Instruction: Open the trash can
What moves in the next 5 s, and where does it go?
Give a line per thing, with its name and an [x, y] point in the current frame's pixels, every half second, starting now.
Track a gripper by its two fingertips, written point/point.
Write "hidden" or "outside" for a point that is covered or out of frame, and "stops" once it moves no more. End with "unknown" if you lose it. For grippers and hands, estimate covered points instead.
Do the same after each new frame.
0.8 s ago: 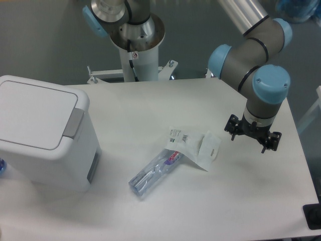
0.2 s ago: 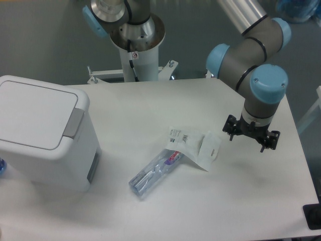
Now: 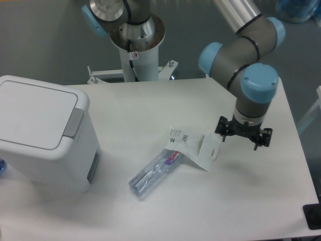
white trash can lid: [34, 114] [34, 114] [34, 114] [34, 114] [34, 114] [34, 114] [34, 114] [20, 102] [3, 85] stops
gripper: [254, 148]/[225, 140] [226, 144]/[196, 140] [192, 148]/[159, 145] [152, 150]/[115, 146] [127, 146]/[90, 138] [120, 131]/[83, 122] [116, 130]/[80, 122] [115, 133]/[80, 125] [114, 135]/[79, 127] [139, 136]/[102, 130] [200, 137]/[166, 137]

